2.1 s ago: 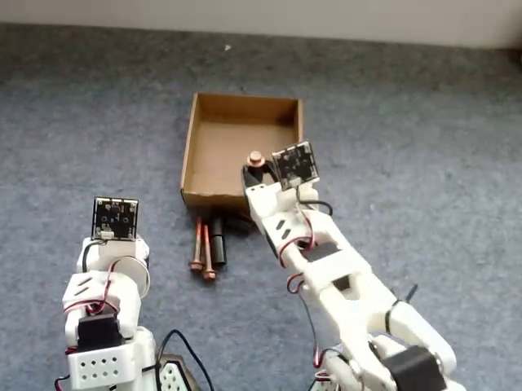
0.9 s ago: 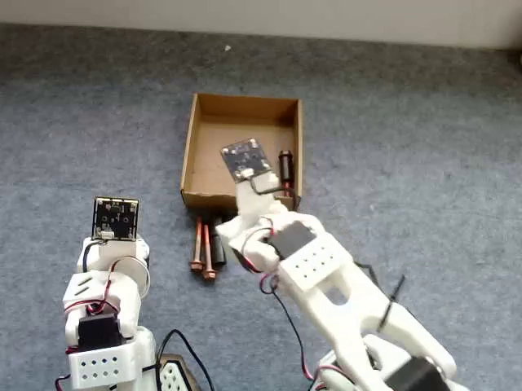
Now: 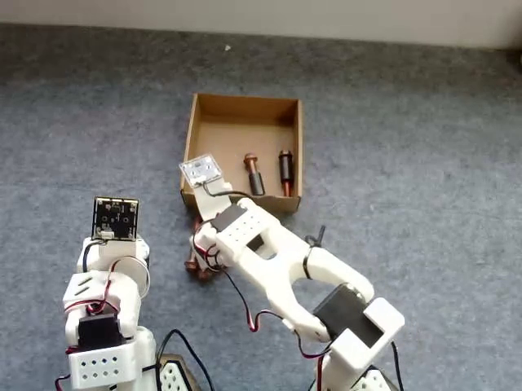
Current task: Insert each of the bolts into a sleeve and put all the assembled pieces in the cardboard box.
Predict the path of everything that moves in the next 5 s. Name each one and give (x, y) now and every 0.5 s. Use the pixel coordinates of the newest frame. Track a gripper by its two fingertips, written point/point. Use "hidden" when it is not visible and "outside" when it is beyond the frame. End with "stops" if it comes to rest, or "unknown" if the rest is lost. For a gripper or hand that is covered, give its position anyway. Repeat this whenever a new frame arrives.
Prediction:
black sleeve: hidden hidden (301, 217) (319, 215) (350, 212) (380, 209) (380, 209) (380, 209) (382, 211) (382, 211) (374, 210)
black sleeve: hidden hidden (239, 226) hidden hidden hidden hidden hidden hidden (233, 269) (233, 269)
left gripper: (126, 247)/(135, 247) (126, 247)/(135, 247) (126, 247)/(135, 247) (143, 243)/(153, 246) (172, 237)/(183, 245) (201, 231)/(212, 244) (234, 220)/(239, 239) (263, 212)/(263, 235) (272, 218)/(271, 234) (272, 222)/(271, 232) (260, 217)/(261, 227)
right gripper: (210, 253)/(231, 247) (213, 250)/(230, 244) (262, 232)/(278, 228) (311, 218)/(329, 217) (339, 213)/(358, 216) (367, 209)/(388, 215) (367, 209)/(388, 215) (367, 209)/(388, 215) (368, 210)/(390, 217) (368, 210)/(390, 217) (361, 210)/(382, 215)

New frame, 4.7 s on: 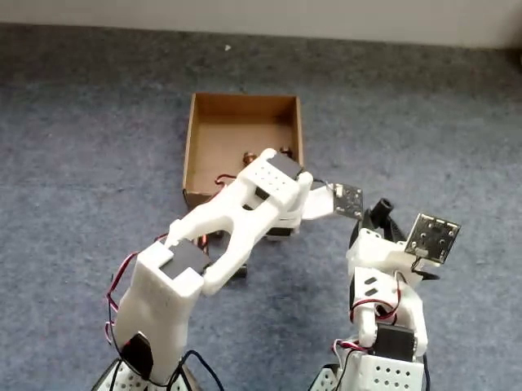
copper bolt: hidden hidden hidden (206, 179) (195, 184) (200, 190) (214, 197) (225, 204) (246, 206) (277, 197) (297, 178)
black sleeve: (381, 211) (369, 210) (356, 208) (302, 212) (243, 227) (225, 236) (226, 232) (229, 225) (247, 214) (276, 201) (297, 182)
left gripper: (272, 222)/(270, 232) (253, 214)/(255, 224) (234, 206)/(240, 215) (209, 185)/(224, 193) (187, 178)/(207, 182) (191, 184)/(212, 187) (205, 190)/(226, 195) (216, 196)/(236, 203) (229, 203)/(254, 214) (185, 191)/(198, 195) (133, 230)/(143, 231)
right gripper: (368, 210)/(389, 217) (356, 209)/(377, 214) (343, 209)/(365, 211) (290, 215)/(310, 210) (232, 234)/(250, 220) (216, 246)/(231, 225) (219, 244)/(234, 221) (223, 240)/(240, 217) (240, 223)/(259, 205) (266, 203)/(287, 194) (284, 184)/(306, 178)

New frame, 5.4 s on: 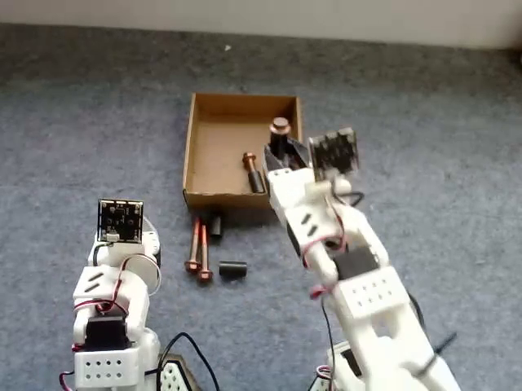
copper bolt: (253, 171) (253, 171) (242, 173) (241, 173) hidden (243, 173) (243, 173) (240, 173) stops
black sleeve: (256, 182) (254, 182) (244, 182) (243, 182) hidden (247, 179) (247, 179) hidden hidden hidden hidden
copper bolt: (279, 138) (263, 155) (264, 170) hidden hidden (267, 172) stops
black sleeve: (279, 143) (263, 155) (264, 168) hidden hidden (266, 168) stops
left gripper: (132, 240)/(142, 241) (132, 240)/(142, 241) (130, 241)/(139, 242) (124, 244)/(133, 244) (113, 248)/(122, 247) stops
right gripper: (267, 147)/(288, 138) (251, 159)/(272, 154) (253, 170)/(275, 164) (241, 179)/(267, 171) (209, 211)/(235, 204) (204, 225)/(230, 218) (208, 225)/(232, 217) (209, 230)/(232, 215) (208, 229)/(228, 211) (210, 226)/(230, 207) (214, 222)/(233, 204)

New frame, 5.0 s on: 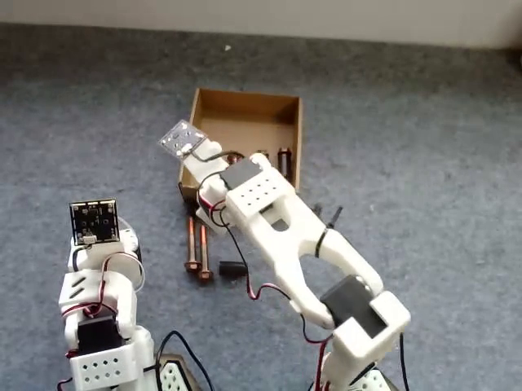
left gripper: (113, 248)/(122, 247) (113, 248)/(122, 247) (113, 248)/(122, 247) (113, 248)/(122, 247) (113, 248)/(122, 247) (113, 248)/(122, 247) (111, 247)/(121, 246) (111, 247)/(121, 246) (115, 246)/(124, 245) (137, 239)/(147, 242) (174, 235)/(182, 241)
right gripper: (214, 222)/(233, 204) (210, 228)/(226, 207) (200, 226)/(215, 202) (204, 228)/(217, 205) (207, 229)/(219, 207) (216, 227)/(226, 212) (222, 221)/(232, 207) (243, 221)/(254, 209) (284, 233)/(300, 226) (314, 245)/(331, 241) (315, 243)/(333, 239)

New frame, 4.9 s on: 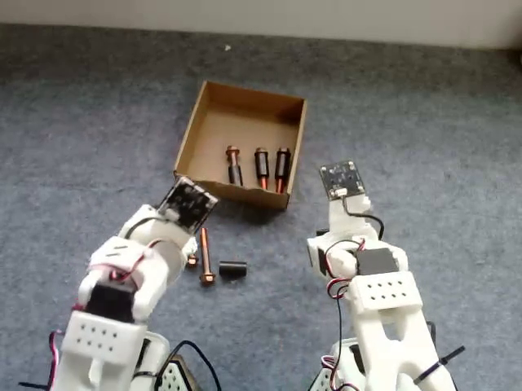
copper bolt: (190, 241) (190, 241) (190, 241) (190, 241) (190, 241) (171, 246) (155, 249) (153, 249) (153, 249) hidden (174, 244)
left gripper: (171, 235)/(180, 241) (182, 232)/(191, 239) (190, 231)/(198, 237) (191, 232)/(199, 238) (193, 233)/(201, 239) (176, 234)/(184, 240) (147, 238)/(156, 244) (129, 245)/(138, 250) (118, 252)/(126, 258) (158, 256)/(166, 262) (177, 239)/(185, 246)

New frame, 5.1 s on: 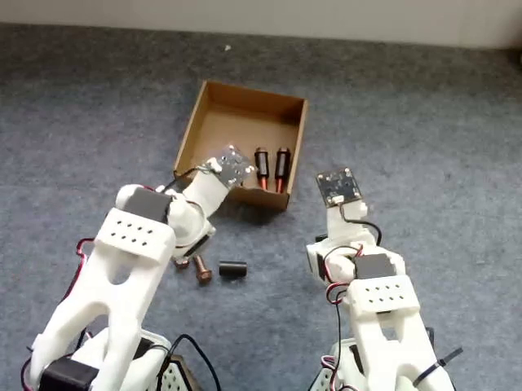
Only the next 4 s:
black sleeve: (322, 243) (322, 243) (322, 243) (322, 243) (322, 243) (322, 243) (322, 243) (325, 248) (321, 224)
left gripper: (179, 235)/(188, 242) (154, 222)/(158, 243) (158, 225)/(160, 254) (168, 228)/(170, 261) (174, 232)/(175, 261) (176, 237)/(176, 255) (174, 233)/(174, 245) (168, 216)/(176, 226) (178, 194)/(194, 201)
right gripper: (314, 247)/(332, 243) (314, 247)/(332, 243) (314, 247)/(332, 243) (314, 247)/(332, 243) (314, 247)/(332, 243) (314, 247)/(332, 243) (314, 247)/(332, 243) (316, 252)/(335, 248) (309, 225)/(330, 223)

